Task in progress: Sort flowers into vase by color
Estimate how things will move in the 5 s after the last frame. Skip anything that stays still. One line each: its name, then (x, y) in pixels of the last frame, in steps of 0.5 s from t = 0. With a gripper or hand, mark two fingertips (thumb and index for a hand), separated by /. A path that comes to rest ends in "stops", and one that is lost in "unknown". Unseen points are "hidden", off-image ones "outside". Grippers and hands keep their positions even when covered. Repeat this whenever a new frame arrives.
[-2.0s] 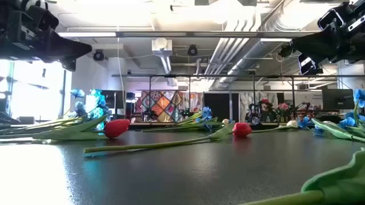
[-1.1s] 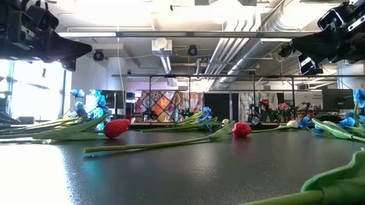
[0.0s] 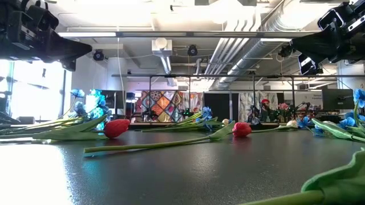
white tulip: (278, 128) (278, 128) (278, 128) (278, 128) (278, 128) (278, 128) (278, 128) (278, 128) (278, 128) (271, 115) (243, 48)
left gripper: (92, 47)/(91, 50) (94, 40)/(94, 43) (95, 34)/(95, 37) (101, 38)/(101, 41) (116, 36)/(116, 42) (117, 57)/(114, 65) (116, 69)/(111, 76) (117, 77)/(112, 84) (117, 78)/(112, 85) (118, 77)/(114, 84) (121, 74)/(116, 81)
right gripper: (290, 42)/(290, 45) (286, 44)/(287, 48) (285, 34)/(286, 38) (277, 49)/(278, 58) (273, 25)/(274, 65) (272, 89)/(276, 97) (271, 116)/(282, 117) (267, 124)/(277, 128) (272, 129)/(279, 132) (270, 117)/(272, 118) (244, 47)/(245, 50)

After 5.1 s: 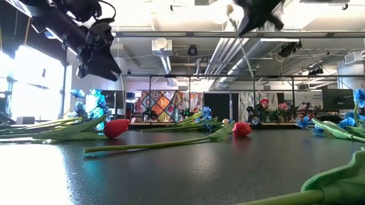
white tulip: (238, 34) (275, 3) (253, 2) hidden hidden hidden hidden hidden hidden hidden hidden
left gripper: (121, 73)/(117, 80) (146, 17)/(144, 30) outside outside outside (186, 0)/(181, 1) outside outside outside (188, 0)/(182, 1) (195, 23)/(187, 37)

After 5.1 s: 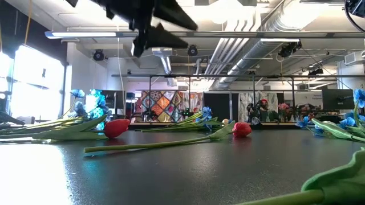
cream tulip: (193, 126) (193, 126) (193, 126) (193, 126) (193, 126) (197, 109) (207, 65) (217, 22) (204, 3) (199, 2) hidden
left gripper: (197, 28)/(188, 46) (194, 76)/(184, 87) (181, 103)/(173, 109) (170, 125)/(166, 128) (171, 129)/(168, 130) (175, 114)/(174, 116) (186, 74)/(185, 76) (197, 34)/(196, 36) outside outside outside
hand on the left: outside outside outside outside outside outside outside outside (362, 92)/(364, 96) (359, 90)/(361, 94) (351, 91)/(353, 95)
hand on the right: outside outside outside outside outside outside outside outside (346, 102)/(348, 106) (341, 102)/(344, 106) (332, 105)/(335, 109)

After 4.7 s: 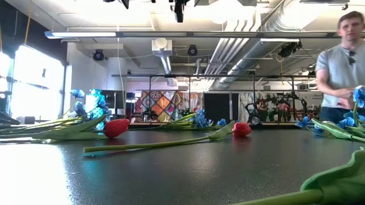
hand on the left: (356, 89)/(359, 94) (347, 93)/(350, 97) (341, 94)/(344, 97) (336, 93)/(339, 97) (324, 97)/(326, 100) (307, 96)/(308, 100) (294, 99)/(296, 103) (300, 99)/(301, 102) (303, 99)/(305, 102) stops
hand on the right: (339, 103)/(342, 107) (327, 106)/(330, 110) (319, 106)/(323, 110) (314, 106)/(317, 110) (303, 107)/(306, 111) (289, 107)/(291, 111) (276, 109)/(279, 113) (282, 109)/(285, 112) (285, 108)/(288, 112) stops

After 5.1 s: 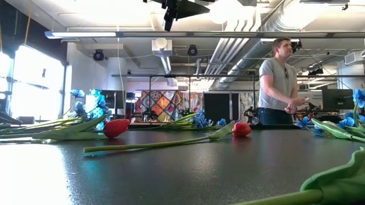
left gripper: (216, 1)/(210, 11) (216, 1)/(210, 11) (212, 5)/(210, 10) (211, 6)/(211, 9) (212, 5)/(211, 9) (216, 0)/(211, 10) (216, 0)/(211, 10) (216, 1)/(211, 11) (215, 2)/(210, 12) (212, 10)/(207, 20) (207, 22)/(204, 32)
hand on the left: (305, 99)/(307, 102) (304, 99)/(306, 102) (303, 99)/(305, 102) (301, 99)/(304, 102) (301, 100)/(304, 102) (301, 100)/(304, 102) (301, 100)/(304, 102) (300, 100)/(303, 102) (298, 100)/(301, 103) (295, 104)/(296, 108) (292, 110)/(291, 115)
hand on the right: (286, 108)/(289, 112) (285, 108)/(288, 112) (284, 109)/(287, 113) (283, 109)/(286, 113) (283, 109)/(285, 113) (284, 109)/(286, 113) (284, 109)/(287, 113) (283, 109)/(286, 113) (280, 109)/(283, 113) (277, 110)/(279, 114) (274, 111)/(274, 115)

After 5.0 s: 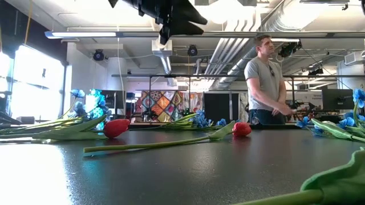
blue flower bunch: (344, 121) (344, 121) (344, 121) (344, 121) (344, 121) (344, 121) (344, 121) (343, 121) (339, 119) (335, 119) (329, 121)
white tulip with broad leaves: (339, 131) (339, 131) (339, 131) (339, 131) (339, 131) (339, 131) (339, 131) (337, 130) (330, 124) (323, 124) (317, 131)
left gripper: (207, 23)/(204, 32) (211, 45)/(206, 56) (217, 69)/(210, 80) (200, 73)/(193, 82) (188, 74)/(184, 81) (185, 76)/(182, 83) stops
right gripper: outside outside (258, 40)/(274, 40) (289, 88)/(303, 86) (319, 111)/(330, 110) (334, 112)/(343, 110) (336, 115)/(347, 114) (324, 124)/(335, 125) (316, 117)/(323, 118) (311, 110)/(318, 111) (309, 102)/(323, 102)
hand on the left: (291, 110)/(291, 115) (298, 107)/(297, 112) (303, 105)/(303, 110) (305, 106)/(305, 110) (312, 102)/(313, 107) (317, 97)/(318, 102) (307, 89)/(307, 93) (292, 85)/(292, 89) (295, 86)/(296, 90) (299, 87)/(300, 91) (303, 89)/(304, 92)
hand on the right: (274, 111)/(273, 115) (279, 110)/(279, 114) (285, 108)/(285, 112) (299, 92)/(301, 96) (298, 91)/(299, 95) (295, 94)/(297, 98) (291, 99)/(292, 104) stops

